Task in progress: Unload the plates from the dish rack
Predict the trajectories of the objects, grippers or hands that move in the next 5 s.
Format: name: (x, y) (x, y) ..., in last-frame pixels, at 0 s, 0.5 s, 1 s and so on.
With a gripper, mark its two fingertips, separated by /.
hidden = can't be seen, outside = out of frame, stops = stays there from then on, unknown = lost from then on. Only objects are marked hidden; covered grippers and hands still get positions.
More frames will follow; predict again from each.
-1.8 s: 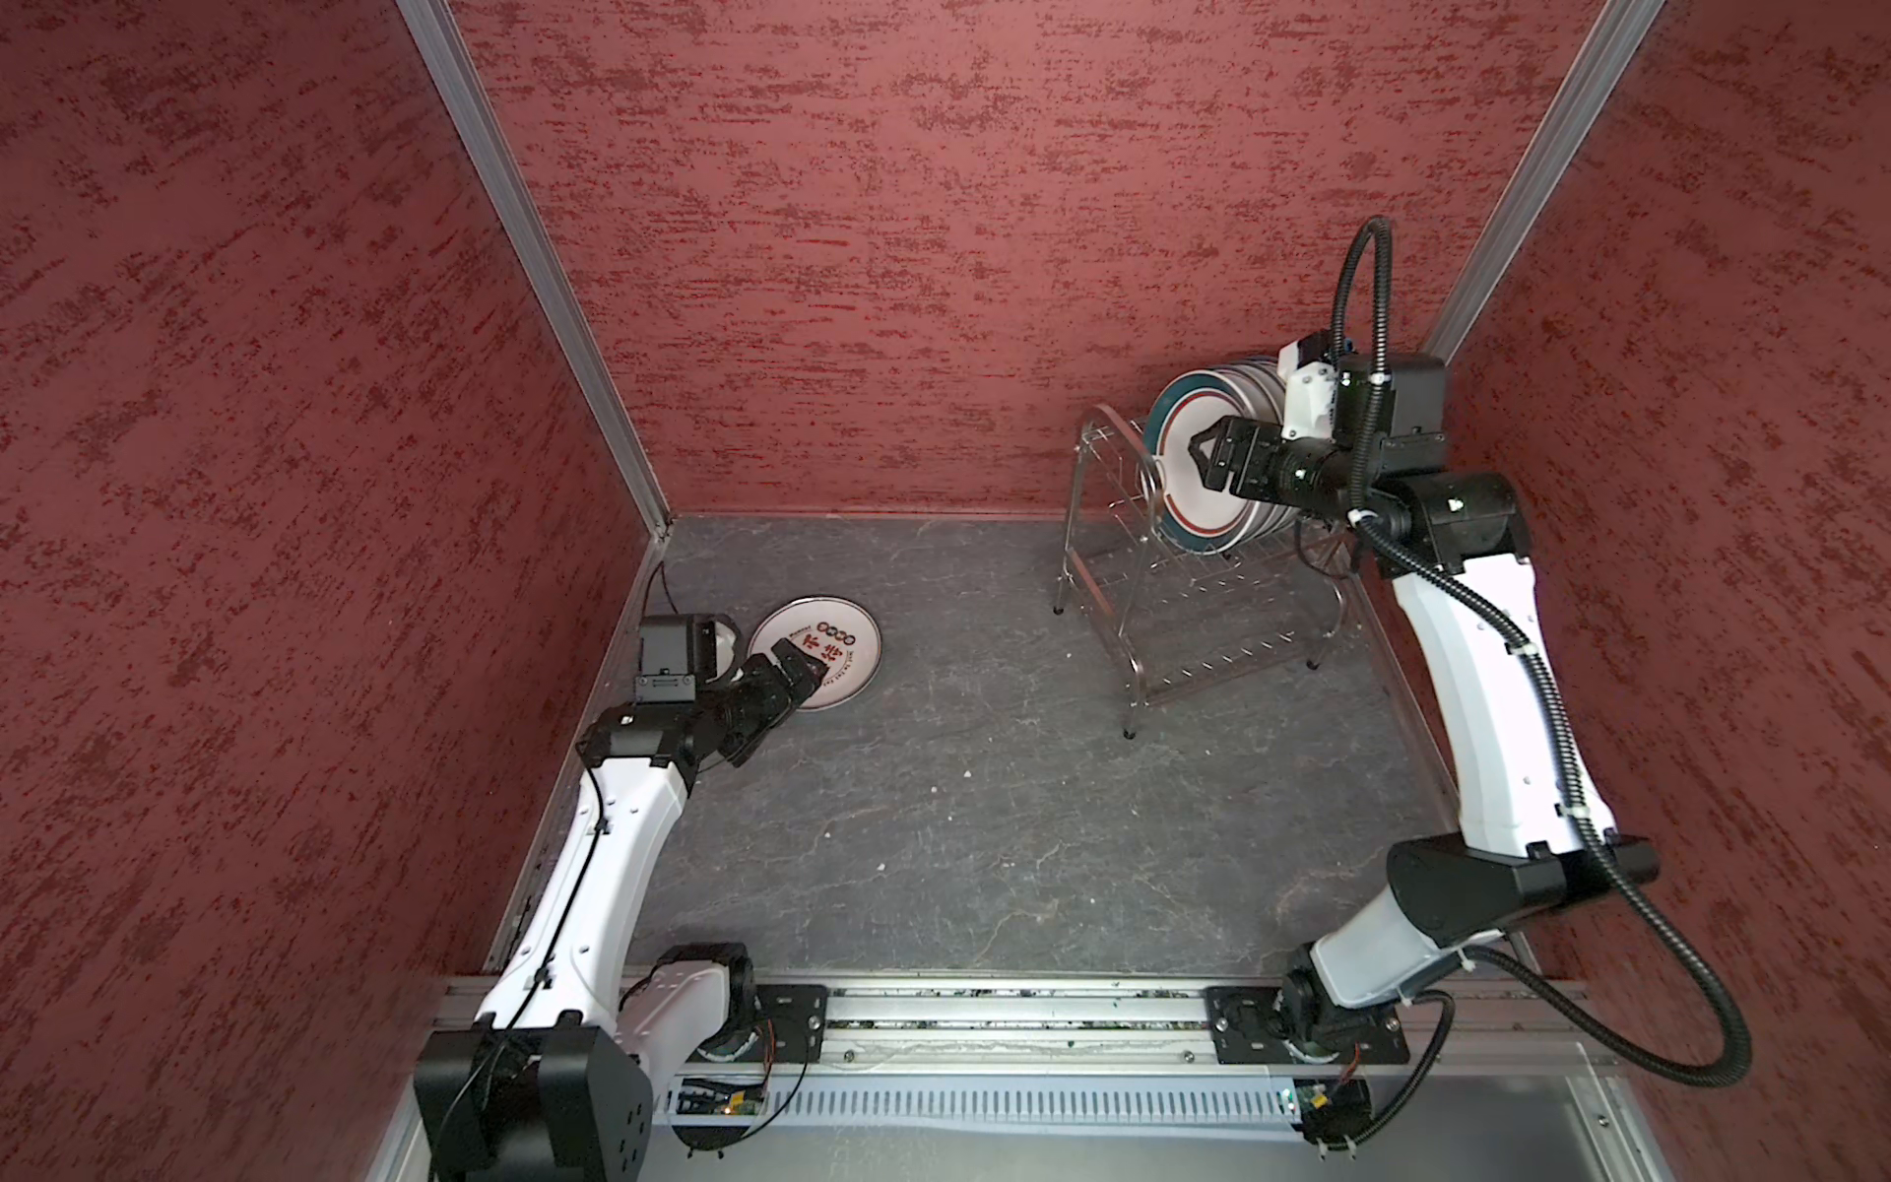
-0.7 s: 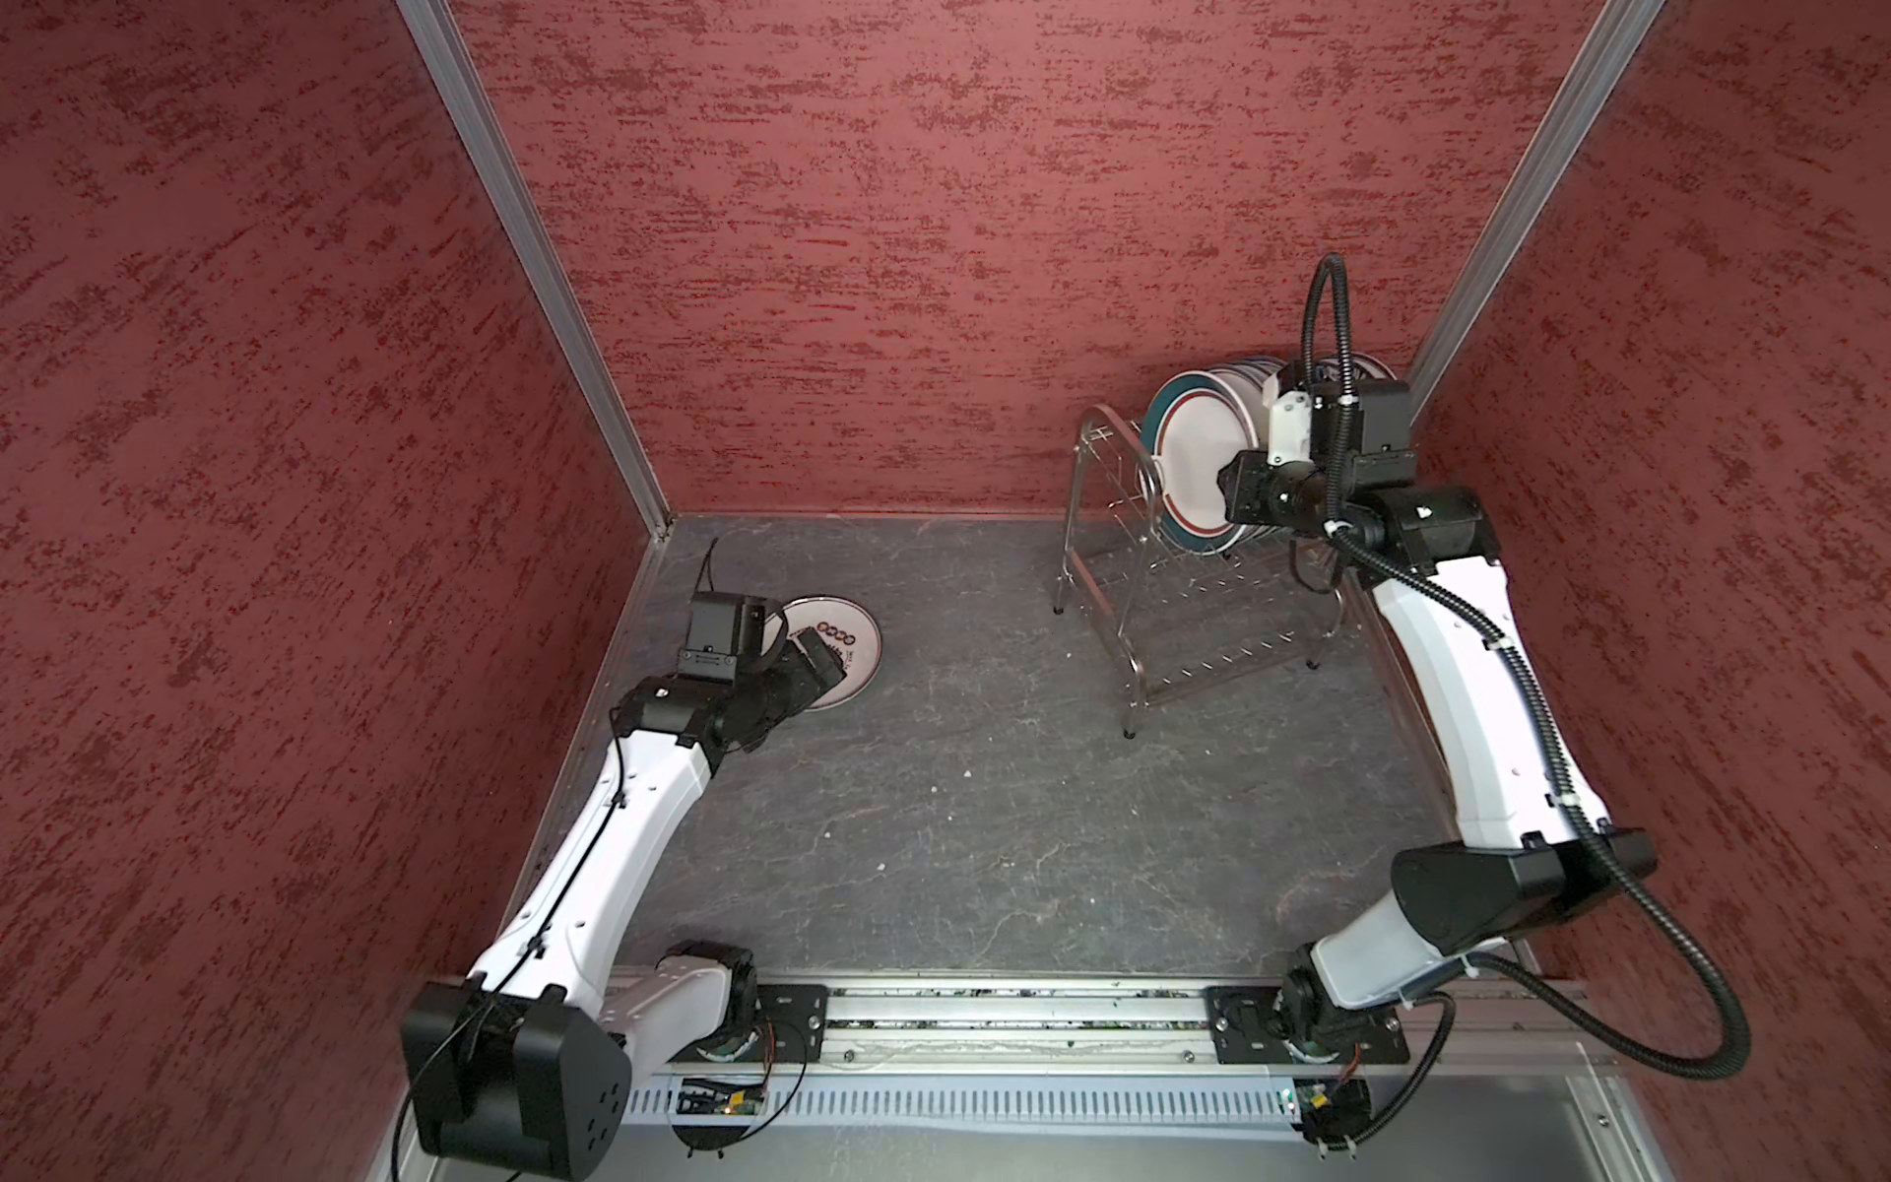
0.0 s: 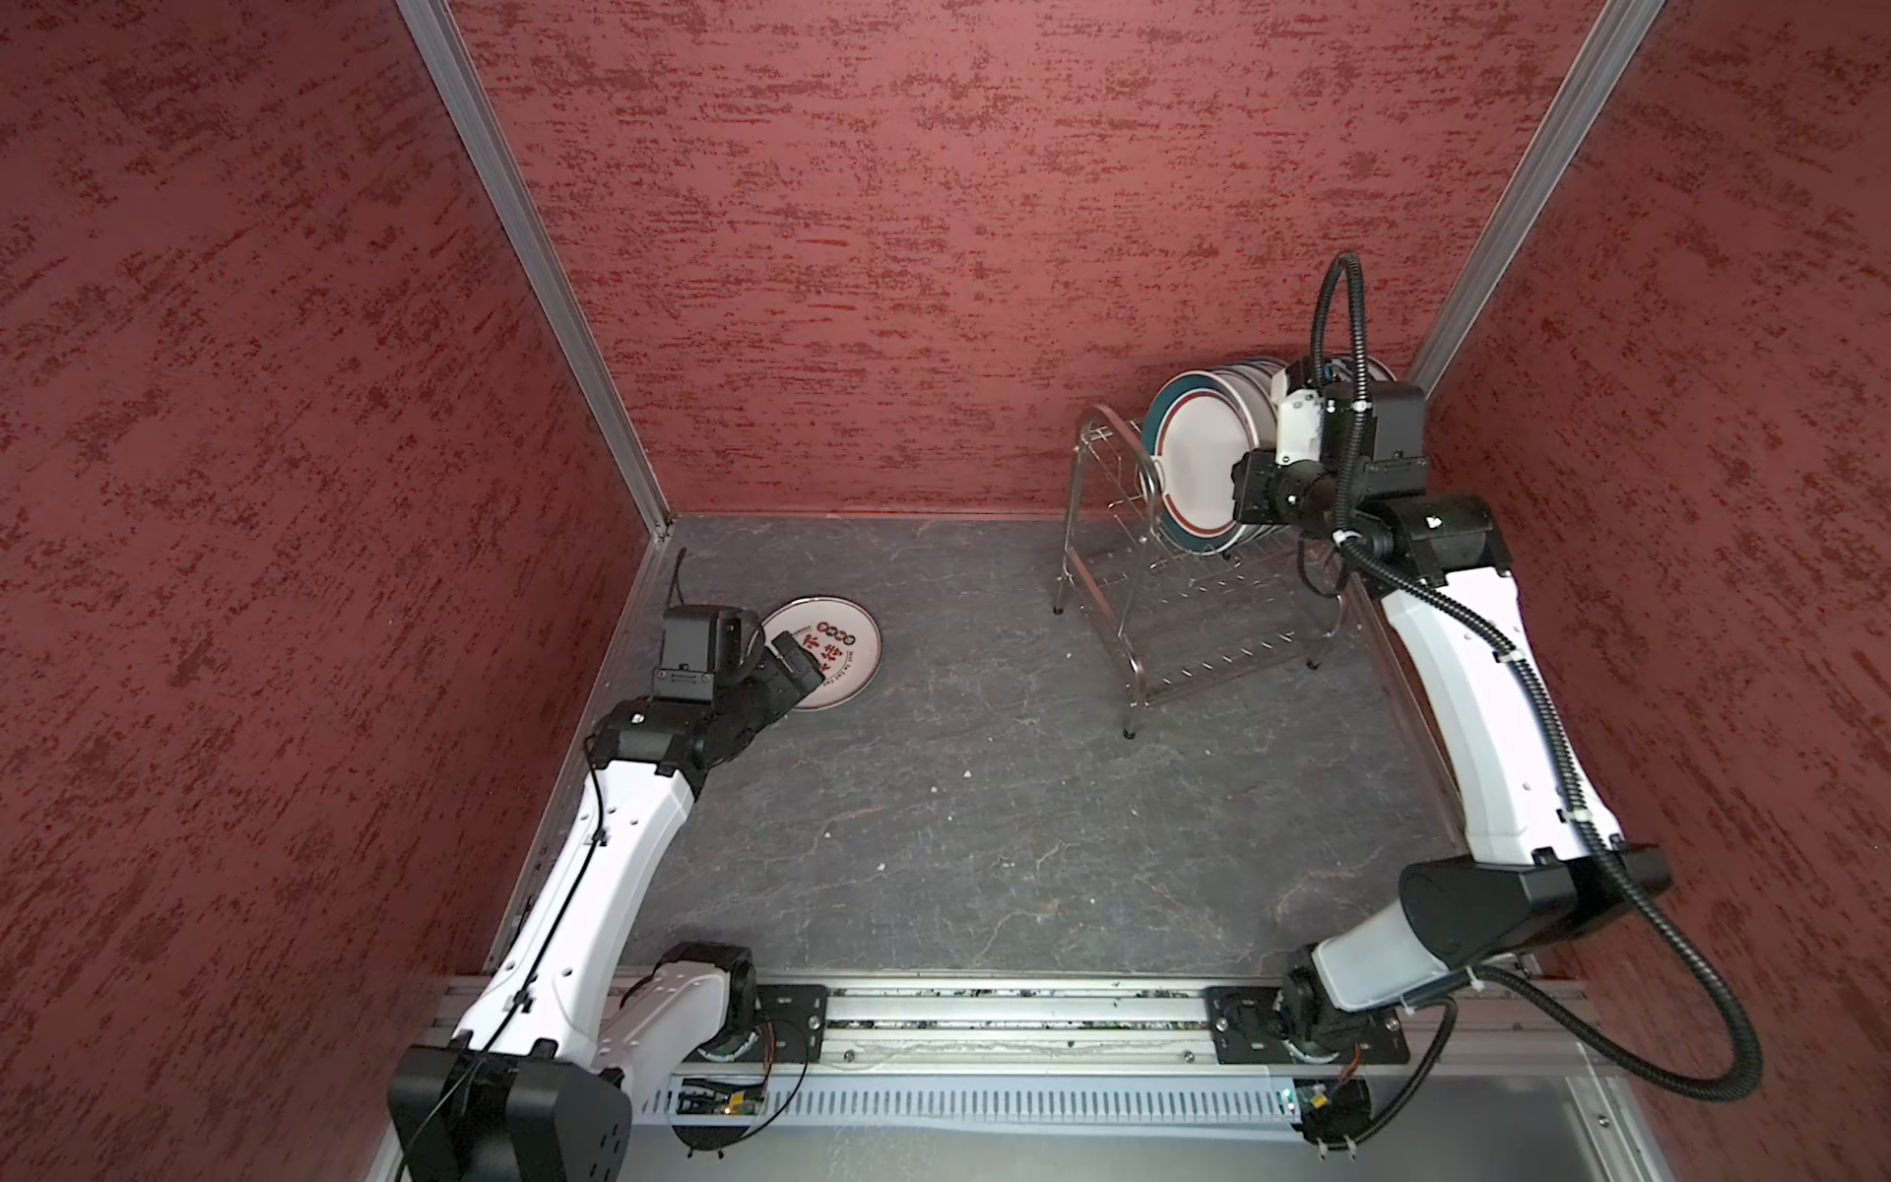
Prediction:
green-rimmed plate: (1200, 461) (1225, 421) (1250, 381) (1302, 350) (1307, 471) (1213, 680) (1141, 746) (1109, 749) (1100, 742) (1096, 739) (1071, 733)
robot's left gripper: (753, 711)/(812, 661) (751, 722)/(810, 671) (750, 732)/(810, 682) (790, 721)/(847, 677) (829, 702)/(889, 668) (894, 712)/(956, 693) (957, 746)/(1014, 733) (992, 743)/(1036, 729) (1023, 747)/(1043, 740) (1033, 750)/(1040, 748) (1027, 751)/(1030, 750)
robot's right gripper: (1238, 470)/(1251, 470) (1252, 467)/(1259, 467) (1302, 409)/(1307, 409) (1374, 382)/(1379, 382) (1393, 487)/(1398, 488) (1279, 715)/(1282, 717) (1192, 772)/(1194, 774) (1165, 762)/(1166, 764) (1153, 757)/(1155, 759) (1146, 754)/(1149, 758) (1140, 740)/(1155, 763)

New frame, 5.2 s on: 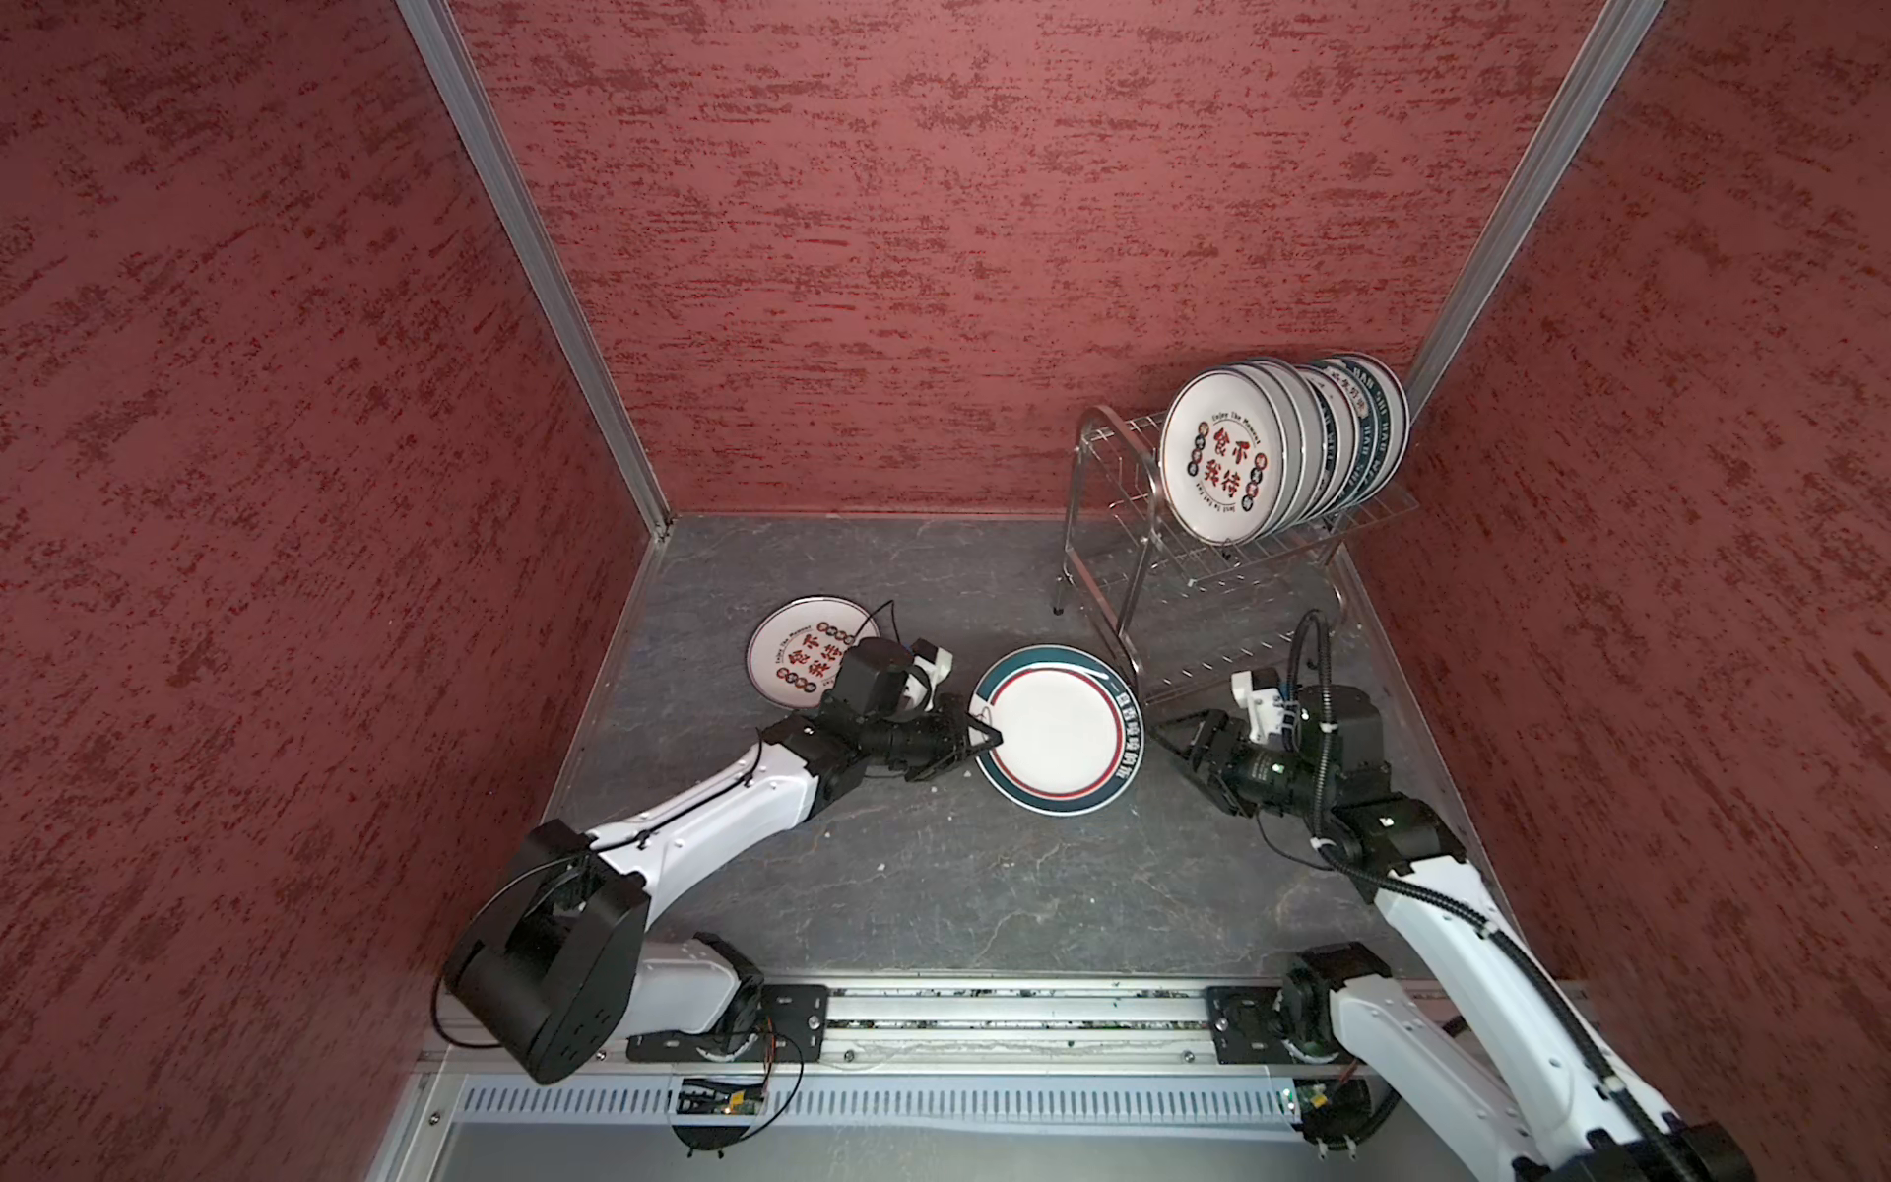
green-rimmed plate: (1055, 730) (913, 680) (836, 662) (820, 657) (804, 653) (794, 652) (797, 654) (807, 650) stops
robot's left gripper: (999, 742)/(1002, 740) (867, 708)/(869, 705) (799, 695)/(801, 691) (769, 689)/(771, 686) (761, 681)/(763, 677) (755, 678)/(758, 674) (756, 685)/(772, 665) (757, 692)/(779, 670) (752, 698)/(780, 671) (696, 678)/(739, 634) (663, 691)/(717, 632)
robot's right gripper: (1147, 731)/(1168, 759) (1191, 735)/(1236, 771) (1205, 720)/(1266, 766) (1208, 722)/(1270, 768) (1209, 723)/(1270, 769) (1209, 723)/(1270, 768) (1207, 724)/(1269, 769) (1207, 726)/(1271, 770) (1209, 725)/(1272, 769) (1234, 666)/(1306, 700) (1269, 488)/(1353, 505)

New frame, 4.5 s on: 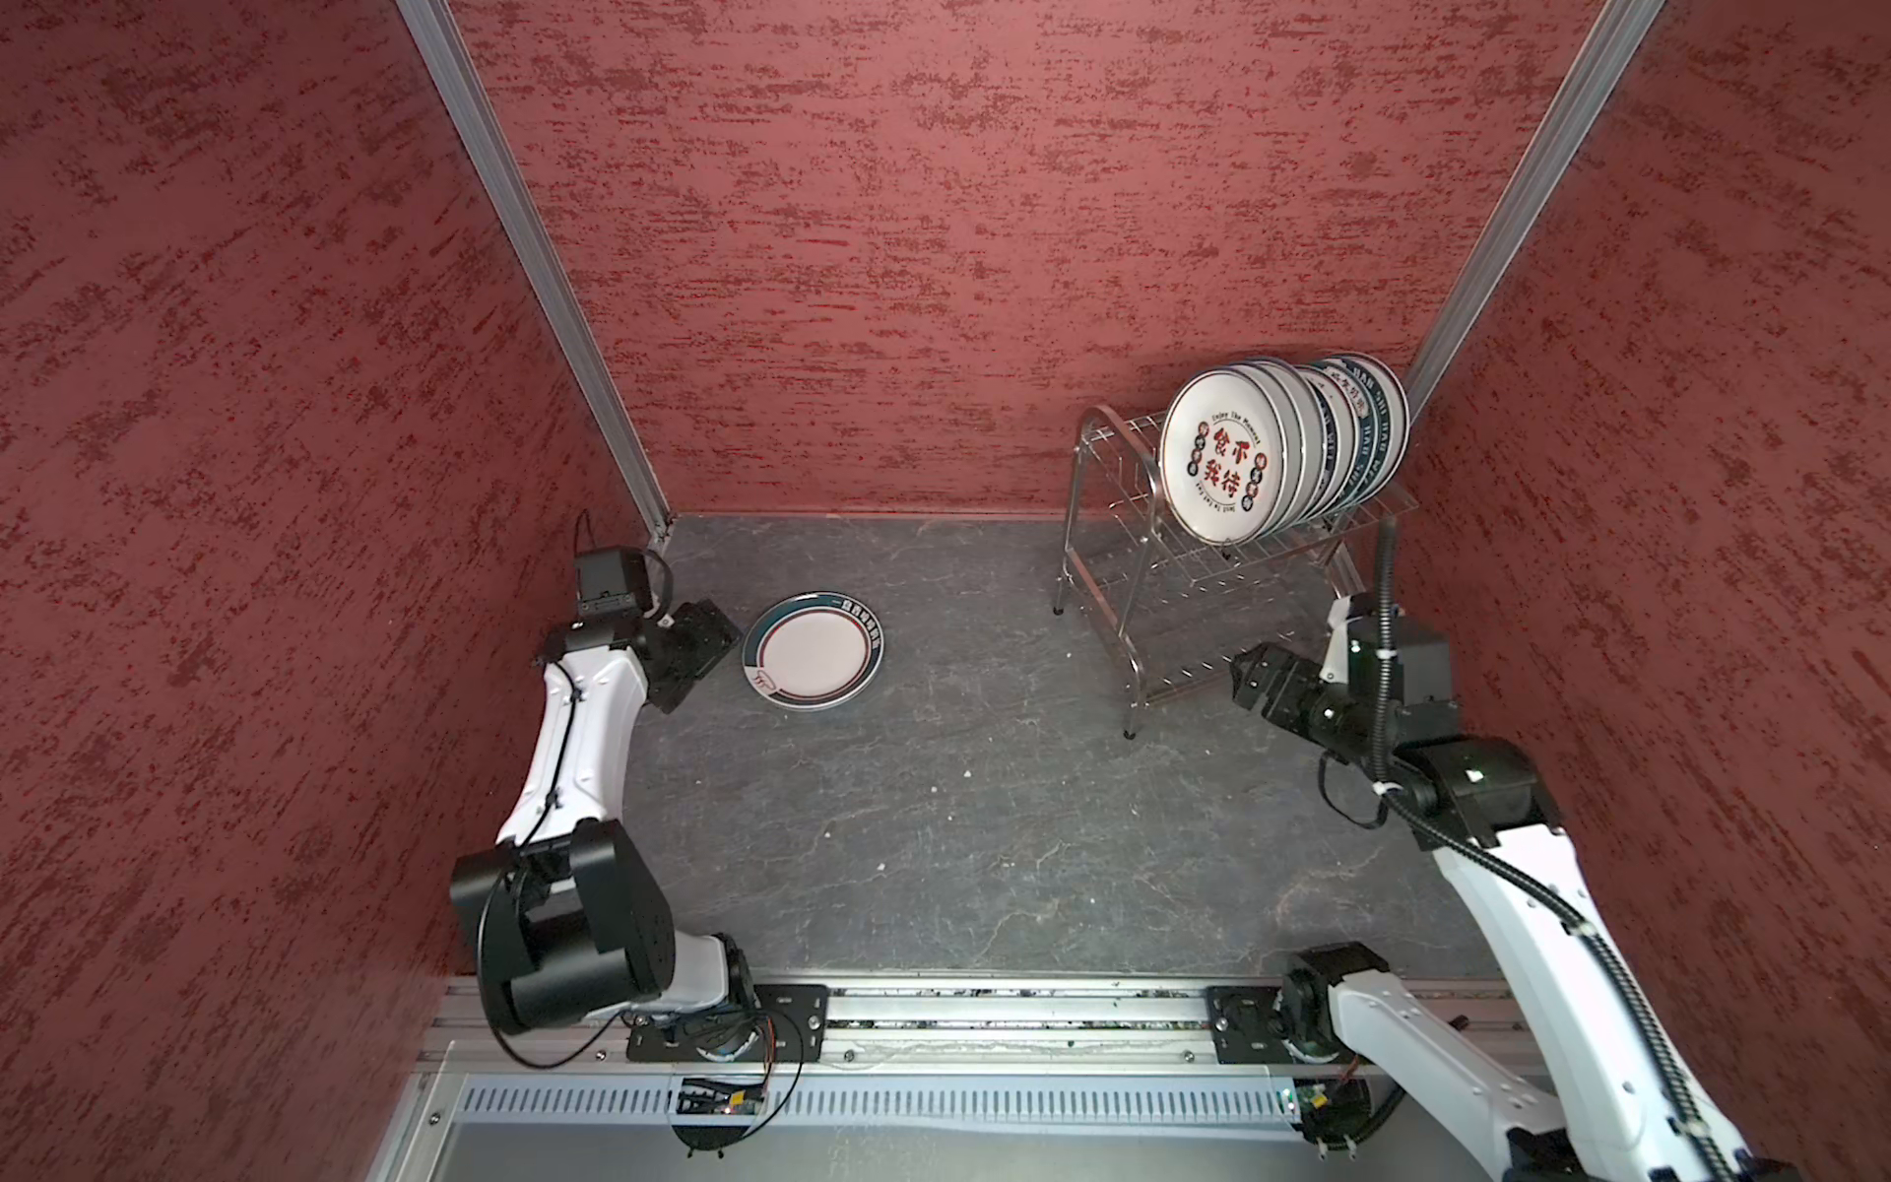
robot's left gripper: (696, 678)/(739, 634) (663, 691)/(717, 632) (665, 715)/(718, 654) (676, 721)/(727, 660) (681, 725)/(731, 664) (685, 729)/(735, 668) (688, 728)/(737, 668) (695, 734)/(742, 674) (702, 738)/(746, 676) stops
robot's right gripper: (1234, 666)/(1306, 700) (1269, 488)/(1353, 505) (1222, 421)/(1300, 435) (1207, 429)/(1284, 442) (1216, 418)/(1296, 429) (1213, 424)/(1294, 434) (1210, 431)/(1281, 439) (1207, 481)/(1249, 484) (1224, 476)/(1251, 478) (1235, 468)/(1252, 469) (1252, 473)/(1258, 473)

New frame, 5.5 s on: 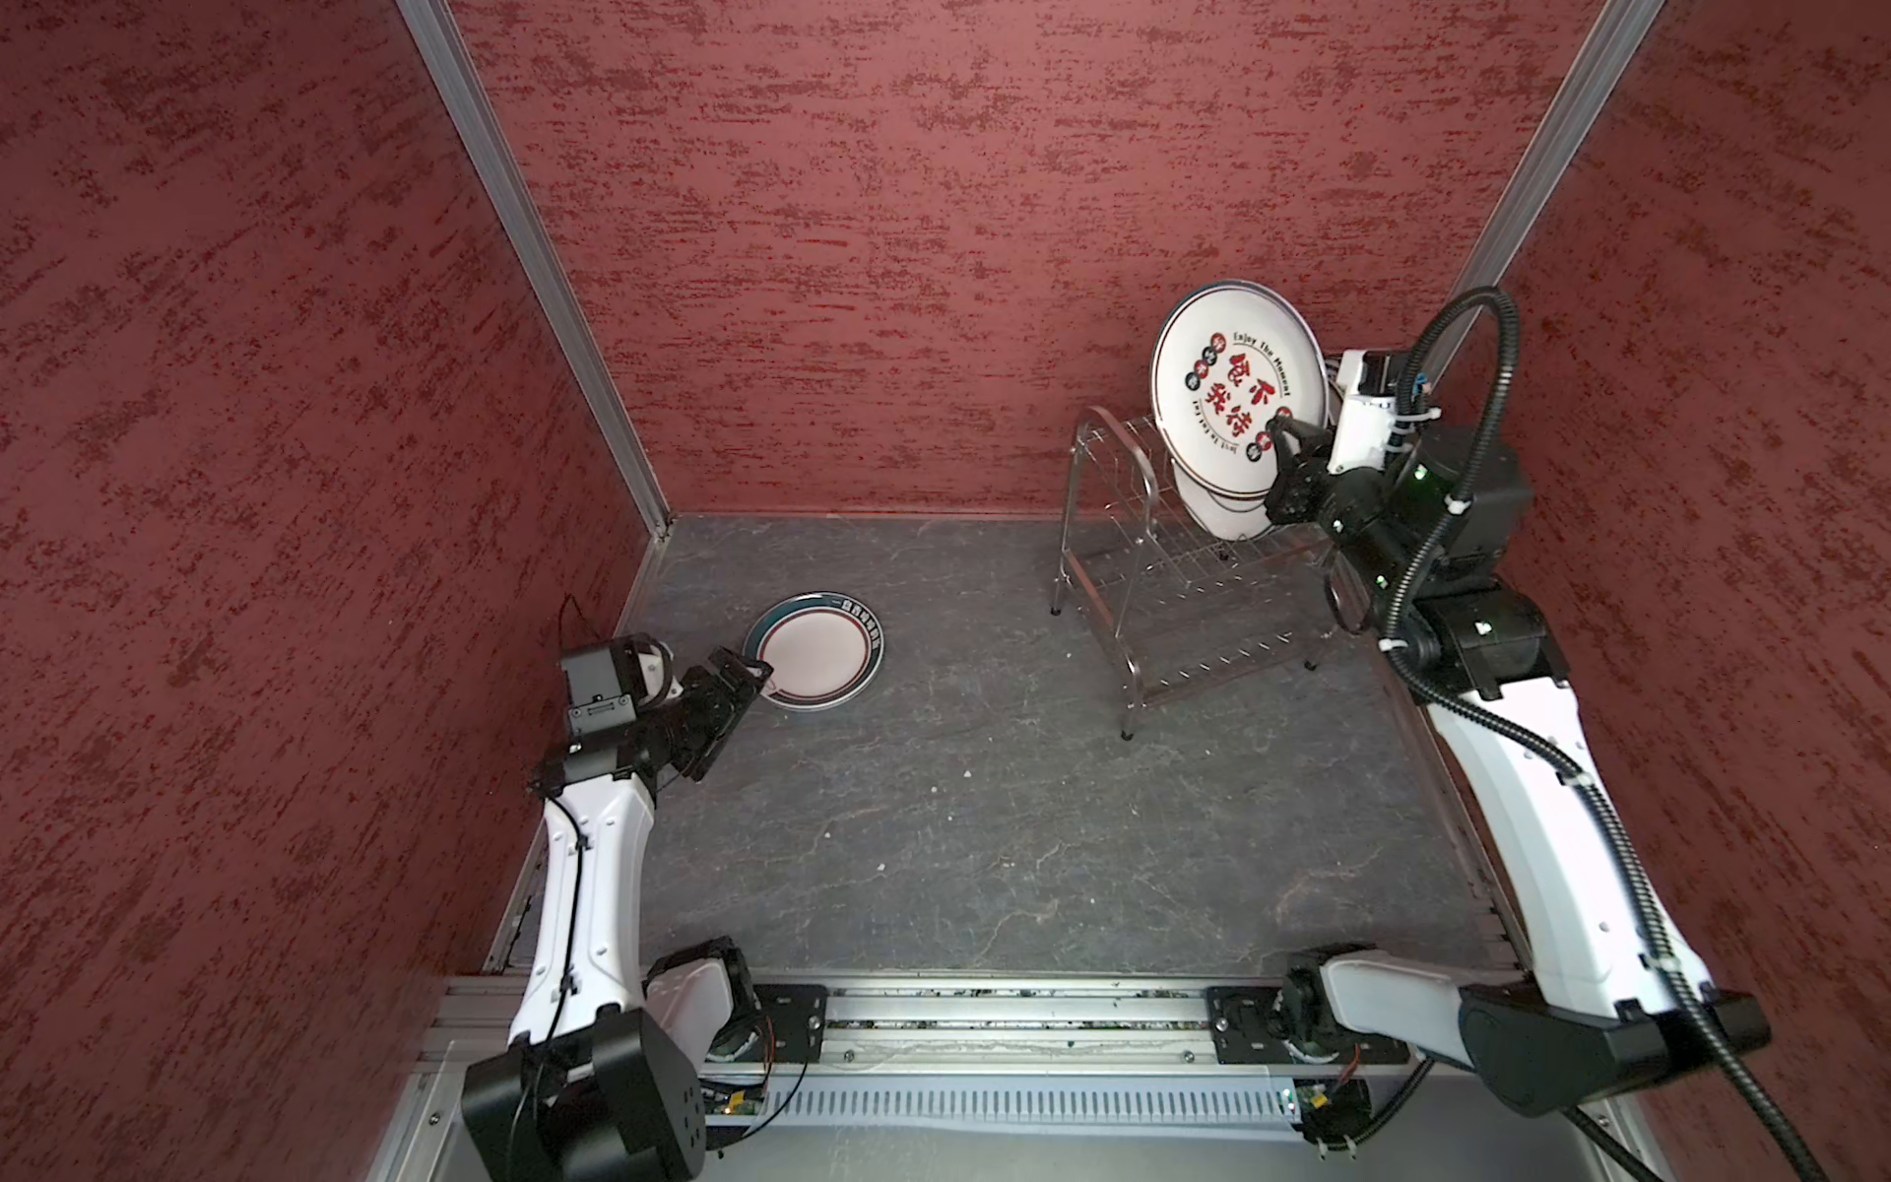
white plate with red characters: (1238, 390) (1333, 381) (1310, 574) (1188, 701) (1144, 714) (1114, 711) (1101, 709) (1078, 713) (977, 684) (865, 673) (821, 658)
robot's left gripper: (730, 727)/(769, 669) (775, 704)/(823, 659) (867, 699)/(921, 672) (935, 714)/(991, 695) (989, 710)/(1042, 696) (1022, 710)/(1055, 698) (1039, 698)/(1045, 695) (1026, 708)/(1029, 707) (896, 682)/(898, 680) (802, 682)/(804, 679) (768, 670)/(770, 667)
robot's right gripper: (1279, 422)/(1286, 422) (1363, 433)/(1370, 432) (1351, 618)/(1356, 619) (1218, 749)/(1220, 752) (1170, 751)/(1172, 754) (1145, 736)/(1147, 739) (1131, 726)/(1133, 729) (1115, 716)/(1129, 739) (1130, 707)/(1156, 734) (1137, 730)/(1165, 752) (1140, 730)/(1171, 751)

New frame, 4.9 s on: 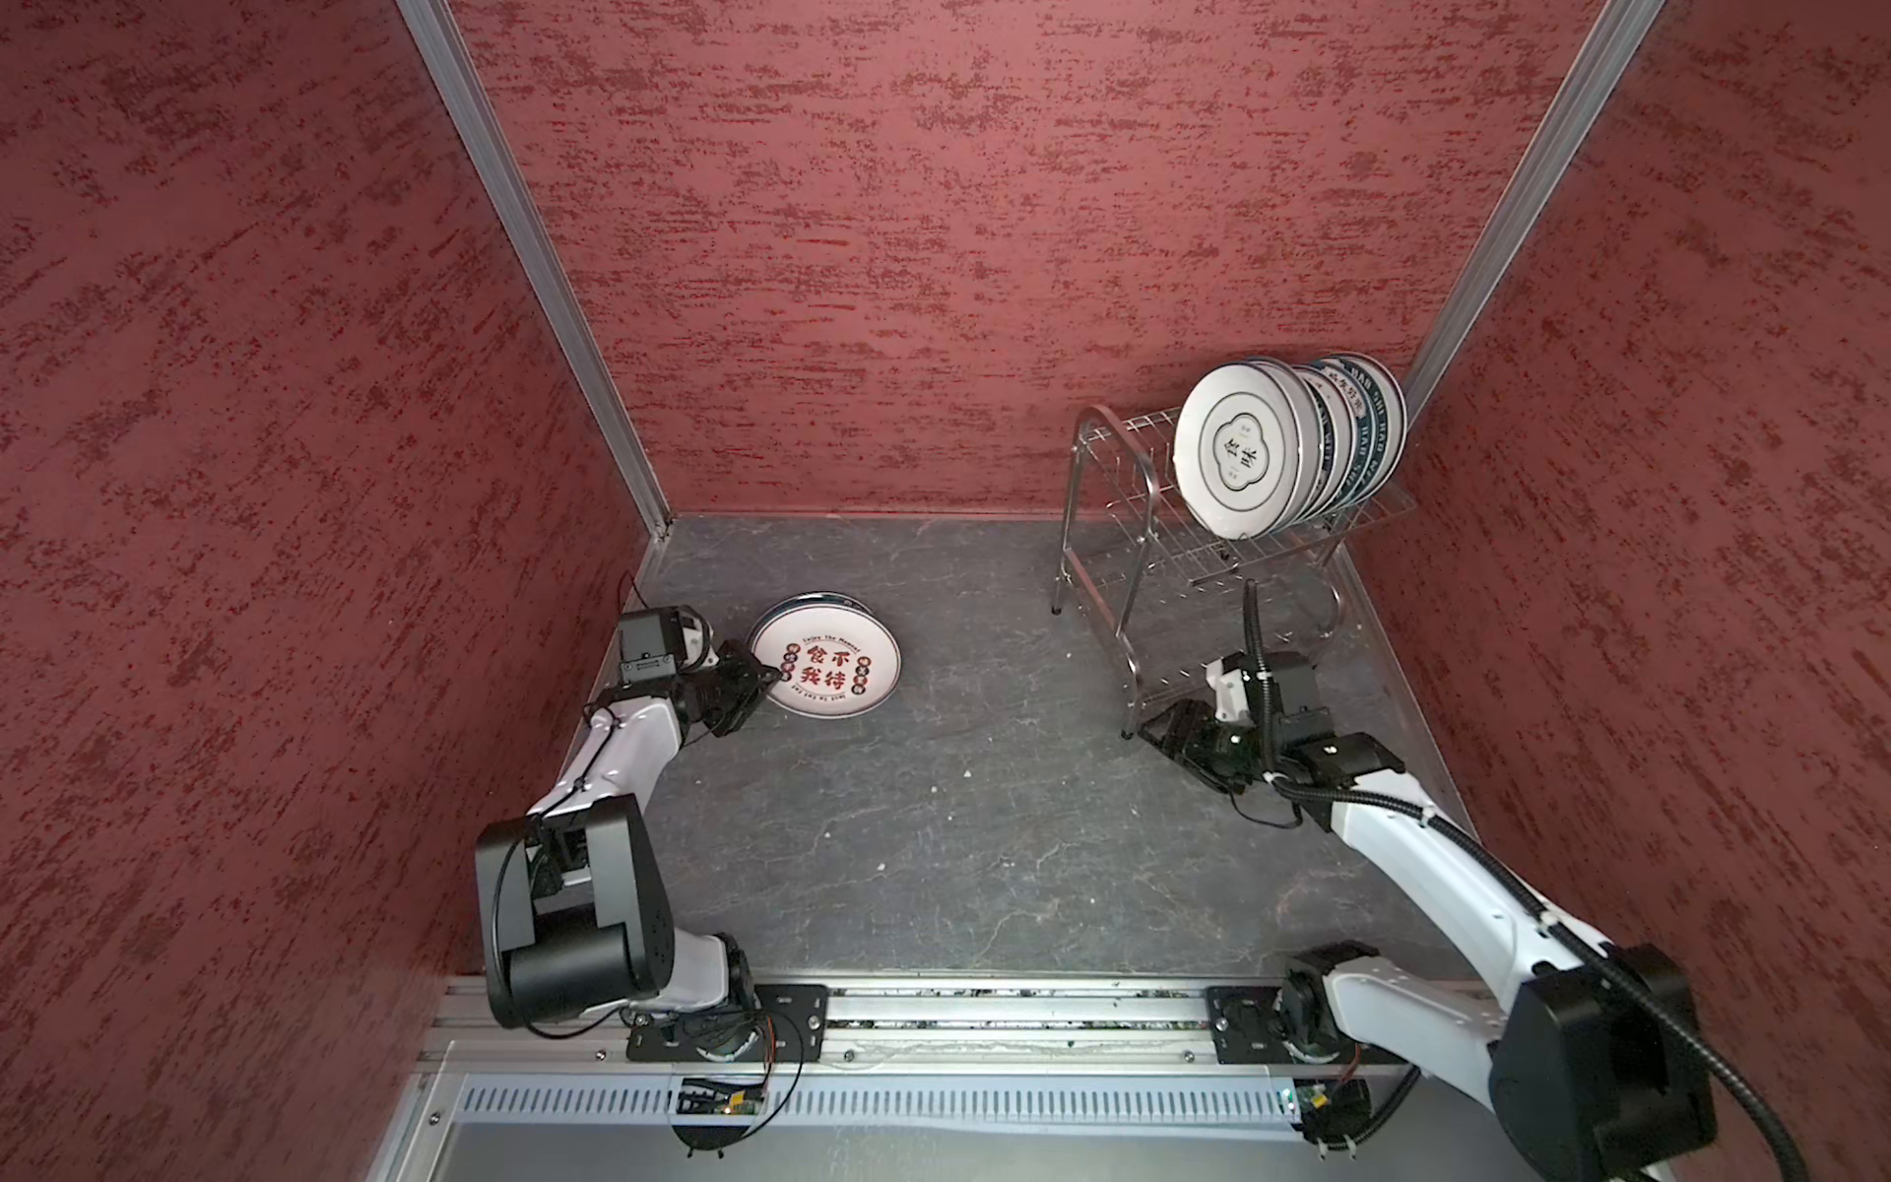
wire dish rack: (1214, 561) (1214, 561) (1214, 561) (1214, 561) (1214, 561) (1214, 561) (1214, 561) (1211, 556) (1197, 535) stops
robot's left gripper: (777, 678)/(779, 675) (753, 673)/(755, 670) (750, 660)/(753, 656) (756, 673)/(773, 655) (752, 673)/(784, 643) (743, 685)/(783, 650) (731, 693)/(775, 651) (731, 698)/(776, 652) (737, 697)/(782, 651) stops
robot's right gripper: (1140, 730)/(1170, 751) (1145, 736)/(1178, 756) (1144, 736)/(1179, 758) (1141, 738)/(1181, 761) (1137, 740)/(1180, 761) (1131, 735)/(1171, 754) (1123, 718)/(1151, 734) (1110, 695)/(1132, 709) (1095, 667)/(1116, 679) (1089, 661)/(1118, 678) (1148, 620)/(1197, 633)

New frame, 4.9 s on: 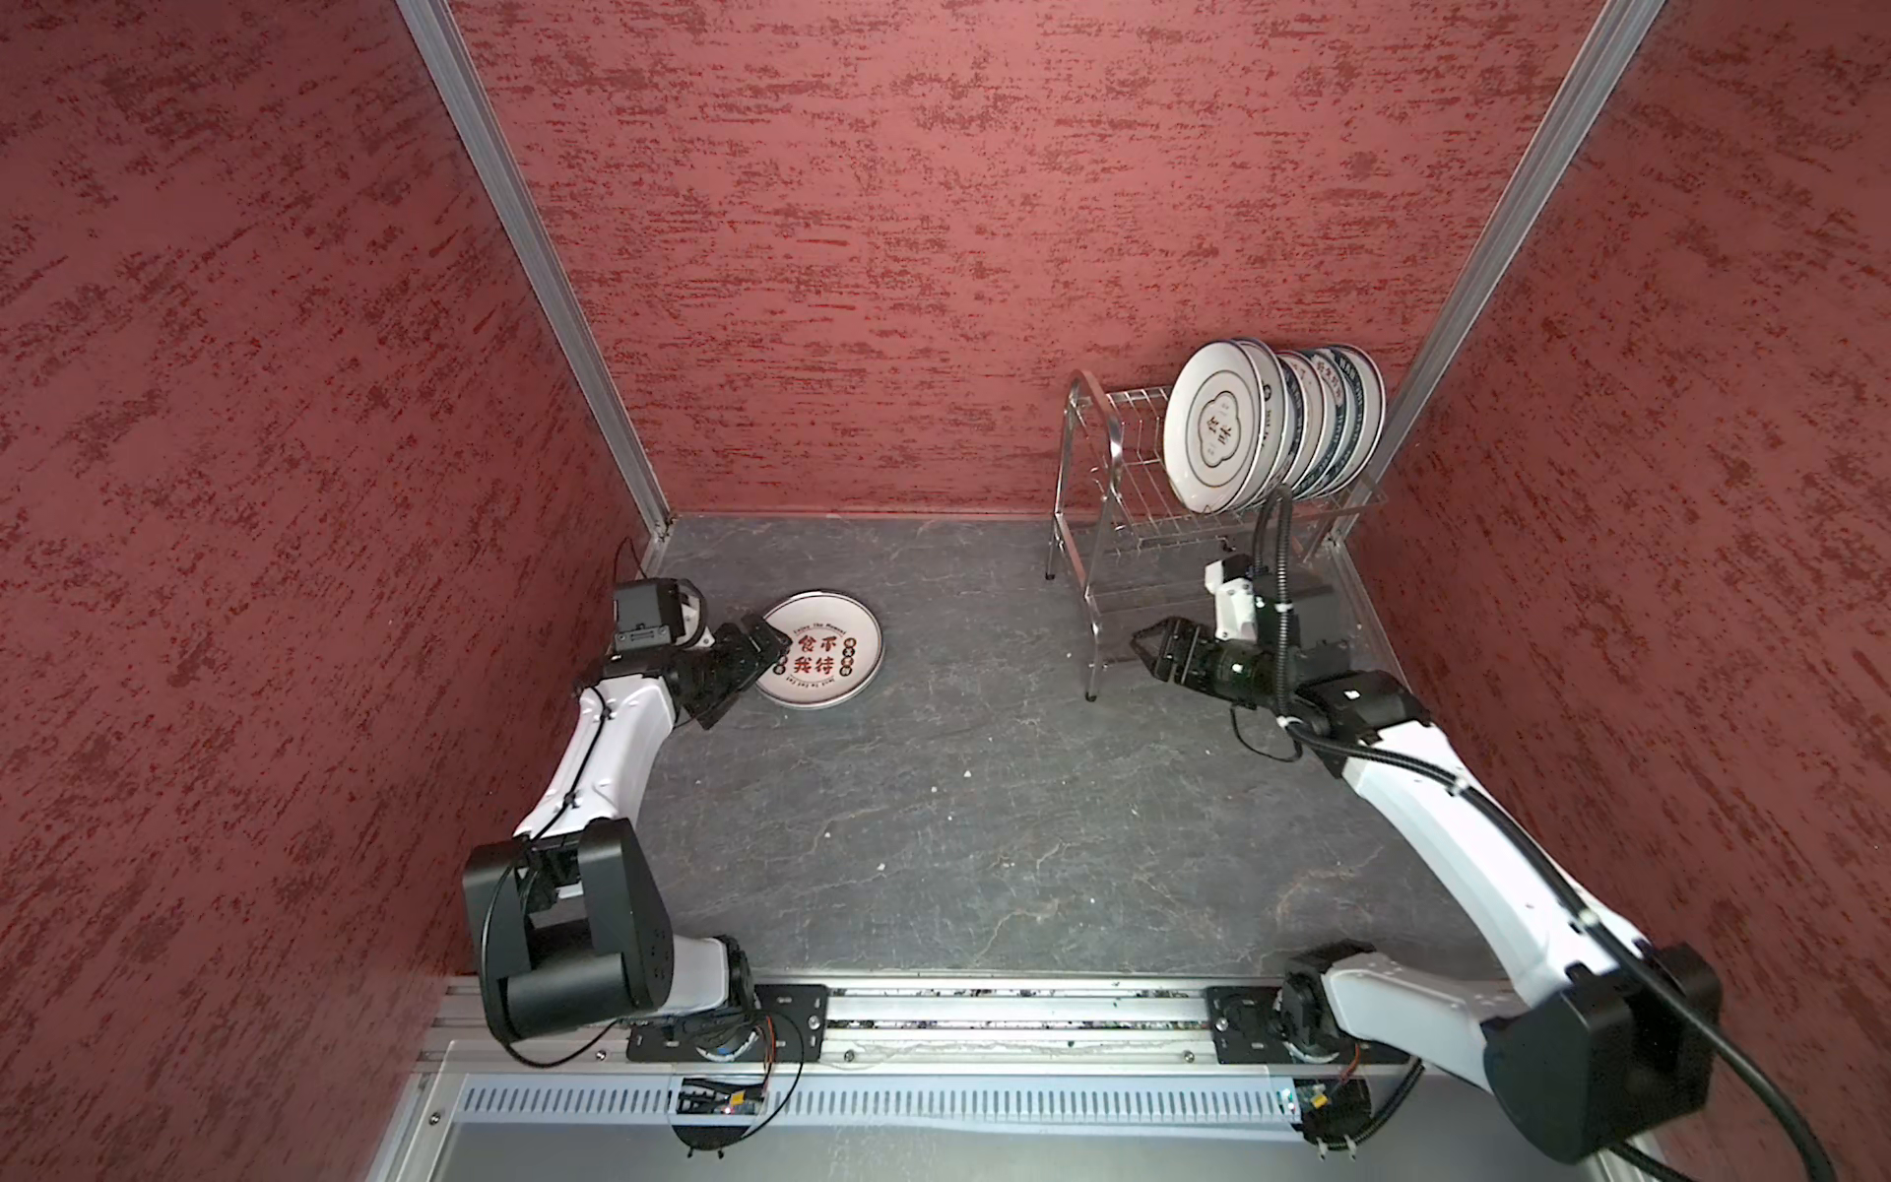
white plate with black emblem: (1217, 426) (1217, 426) (1217, 426) (1217, 426) (1216, 426) (1208, 426) (1218, 409) (1255, 368) (1293, 327) (1430, 461) (1283, 686)
robot's left gripper: (740, 690)/(789, 642) (731, 674)/(780, 628) (720, 696)/(773, 647) (723, 699)/(775, 650) (731, 713)/(781, 661) (737, 719)/(781, 663) (742, 723)/(781, 664) (729, 723)/(771, 665) (727, 727)/(769, 669) (768, 722)/(813, 672) (839, 741)/(892, 709)
robot's right gripper: (1131, 641)/(1175, 656) (1180, 505)/(1251, 515) (1179, 416)/(1258, 428) (1199, 418)/(1278, 433) (1205, 429)/(1265, 438) (1222, 430)/(1254, 434) (1224, 440)/(1240, 441) (1246, 408)/(1255, 409) (1307, 344)/(1317, 345) (1464, 501)/(1475, 504) (1300, 725)/(1307, 729)

